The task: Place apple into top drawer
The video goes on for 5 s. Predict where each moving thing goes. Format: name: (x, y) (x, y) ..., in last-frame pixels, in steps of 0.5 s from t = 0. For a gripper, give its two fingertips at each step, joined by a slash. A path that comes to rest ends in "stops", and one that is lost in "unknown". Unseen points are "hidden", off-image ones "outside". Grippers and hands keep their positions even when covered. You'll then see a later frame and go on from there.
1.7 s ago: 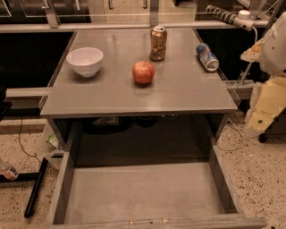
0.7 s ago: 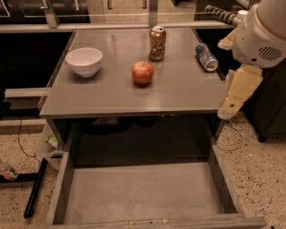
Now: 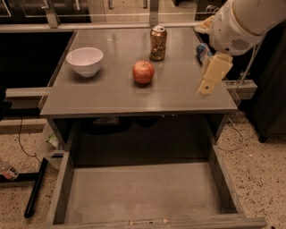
robot gripper with yellow fingers: (201, 96)/(195, 29) (189, 92)/(186, 29) (178, 89)/(177, 30) (167, 88)/(170, 34) (153, 86)/(159, 37) (146, 86)/(153, 40) (141, 87)/(147, 46) (139, 89)/(143, 51) (138, 87)/(140, 58) (135, 83)/(137, 63) (135, 83)/(137, 63)

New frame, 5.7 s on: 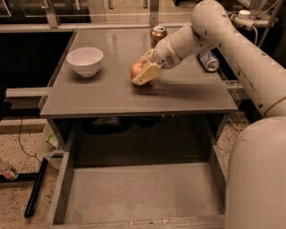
red apple: (141, 73) (148, 75) (159, 86) (170, 102) (171, 122) (173, 141) (172, 150) (166, 158) (160, 167) stops
robot gripper with yellow fingers: (135, 82)/(136, 64) (141, 85)/(142, 64) (151, 98)/(153, 73) (161, 116)/(164, 88) (162, 135)/(166, 107) (163, 154)/(169, 126) (161, 163)/(168, 135) (156, 171)/(163, 144) (149, 177)/(157, 154) stops

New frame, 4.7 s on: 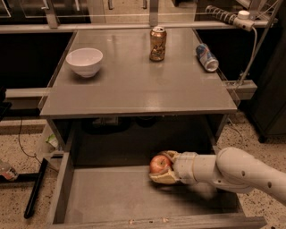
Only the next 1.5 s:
robot gripper with yellow fingers: (150, 176)/(158, 154) (150, 176)/(158, 154) (150, 181)/(162, 150) (150, 187)/(166, 147)

